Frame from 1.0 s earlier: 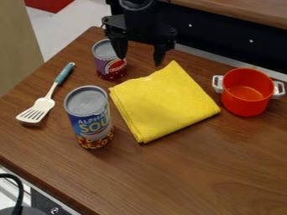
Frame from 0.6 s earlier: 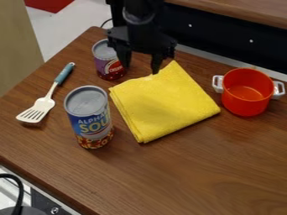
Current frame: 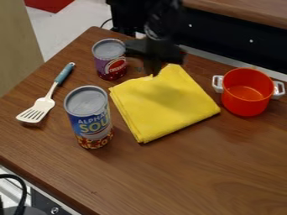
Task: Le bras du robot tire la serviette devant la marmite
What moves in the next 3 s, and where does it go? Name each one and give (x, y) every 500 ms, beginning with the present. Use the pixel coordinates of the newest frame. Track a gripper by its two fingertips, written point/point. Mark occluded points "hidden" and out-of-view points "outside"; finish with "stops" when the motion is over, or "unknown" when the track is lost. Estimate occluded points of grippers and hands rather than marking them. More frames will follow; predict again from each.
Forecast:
yellow folded towel: (162, 102) (162, 102) (162, 103) (168, 116) (183, 138) (196, 154) (199, 157)
black robot gripper: (148, 75)/(155, 76) (160, 85)/(166, 86) (158, 95)/(163, 96) (163, 107)/(169, 108) (179, 126)/(185, 127) (202, 152)/(209, 154) (211, 161)/(219, 163)

